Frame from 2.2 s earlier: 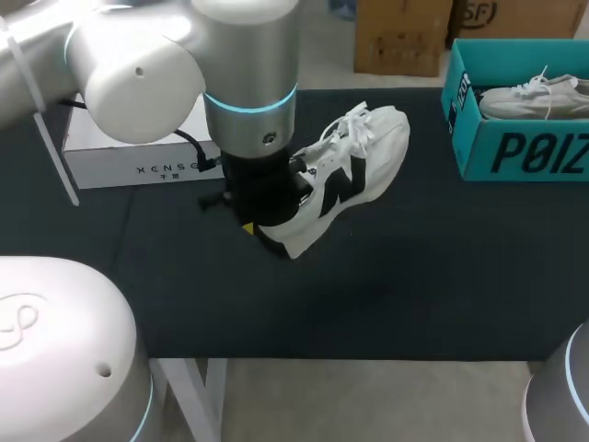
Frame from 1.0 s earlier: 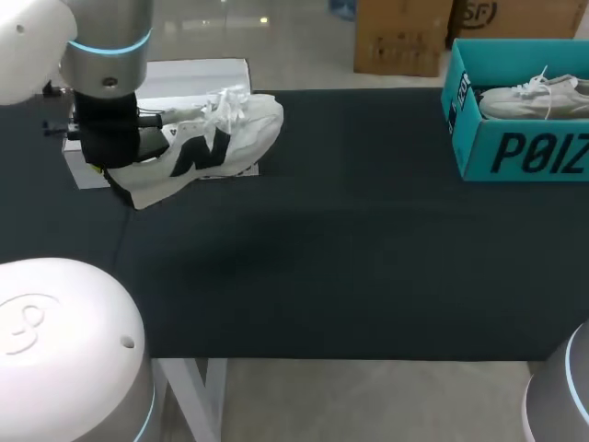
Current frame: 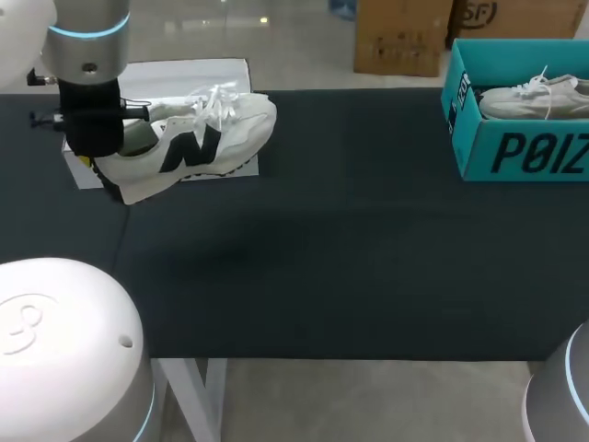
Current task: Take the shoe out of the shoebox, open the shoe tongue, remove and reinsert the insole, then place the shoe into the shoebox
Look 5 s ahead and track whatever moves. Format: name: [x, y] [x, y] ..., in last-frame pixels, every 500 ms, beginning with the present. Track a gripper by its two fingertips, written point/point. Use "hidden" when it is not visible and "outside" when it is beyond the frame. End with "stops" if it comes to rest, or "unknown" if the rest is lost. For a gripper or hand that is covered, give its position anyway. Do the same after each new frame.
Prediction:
white sneaker with black logo: [183, 145] [182, 145] [161, 136] [126, 115] [124, 98] [141, 97] [156, 119] [167, 130] stops
robot's left gripper: [98, 162]/[91, 162] [98, 161]/[91, 162] [68, 131]/[61, 130] [34, 114]/[27, 113] [41, 96]/[35, 95] [64, 95]/[59, 95] [85, 112]/[80, 111] [103, 130]/[98, 128] [108, 129]/[92, 124] [115, 99]/[71, 95] [135, 112]/[88, 113]

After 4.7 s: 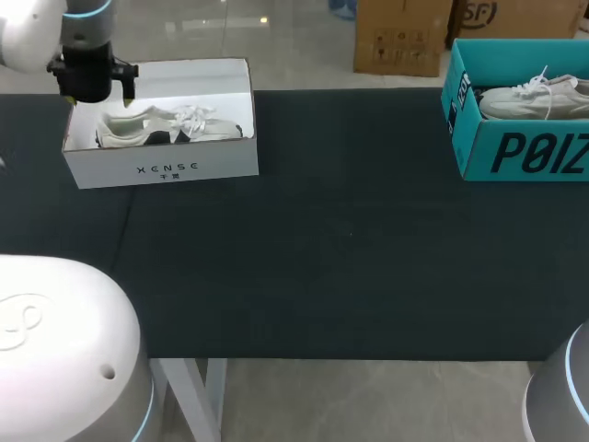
robot's left gripper: [124, 104]/[78, 102] [132, 114]/[85, 116] stops
robot's right gripper: outside outside outside outside outside [575, 126]/outside [576, 116]/outside [562, 97]/outside [566, 82]/outside [565, 79]/outside [576, 79]/outside

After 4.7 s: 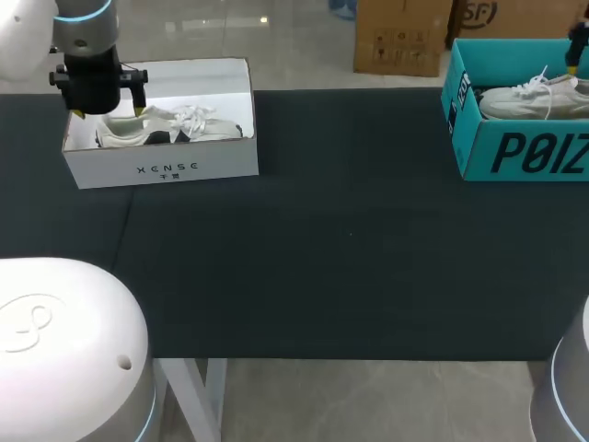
plain white sneaker: [547, 102] [547, 102] [547, 102] [547, 102] [547, 102] [547, 102] [547, 101] [550, 98] [558, 83] [573, 64] [582, 54]
robot's right gripper: [573, 75]/outside [581, 83]/outside outside outside outside outside outside outside outside outside outside

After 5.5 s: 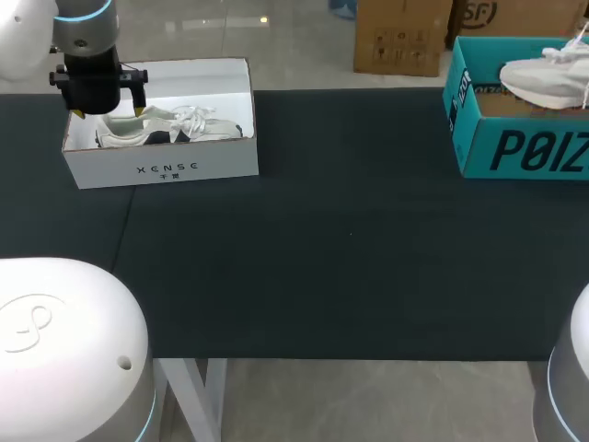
plain white sneaker: [579, 82] [584, 100] [576, 123] [554, 155] [498, 203] [450, 221] [412, 216] [391, 226] [387, 238] stops
robot's right gripper: outside outside outside outside outside [533, 192]/[539, 191] [491, 187]/[497, 186] [464, 204]/[469, 203] [459, 216]/[464, 215] [443, 222]/[469, 215] [440, 210]/[482, 191]

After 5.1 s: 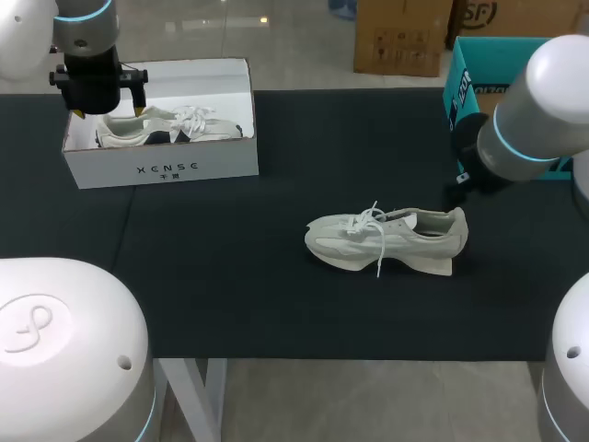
robot's right gripper: [448, 207]/[488, 186] [492, 213]/[514, 179] [525, 226]/[522, 183] [551, 231]/[538, 186] [554, 239]/[542, 196] [552, 252]/[542, 211] [530, 260]/[521, 219] [501, 269]/[493, 228] [490, 263]/[484, 224] [479, 267]/[473, 228] [460, 270]/[456, 232]

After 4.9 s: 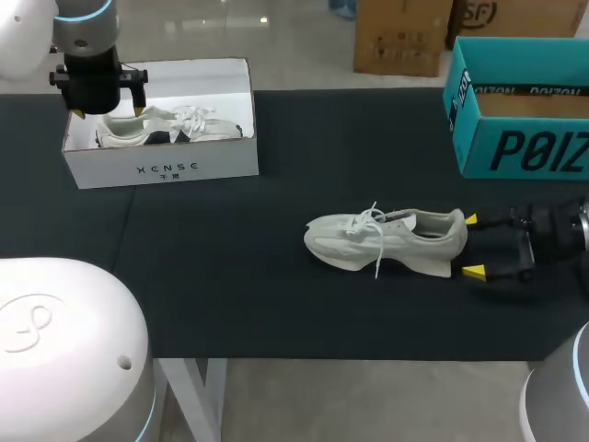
robot's left gripper: [134, 113]/[85, 115] [134, 113]/[85, 115] [134, 113]/[85, 115] [134, 113]/[85, 115] [134, 113]/[85, 115] [183, 117]/[136, 118] [242, 142]/[196, 140] [259, 139]/[212, 135] [290, 155]/[245, 171] [286, 147]/[254, 179] [316, 173]/[304, 215]
robot's right gripper: [464, 270]/[459, 232] [448, 271]/[444, 233] [438, 266]/[435, 228] [435, 261]/[430, 228] stops

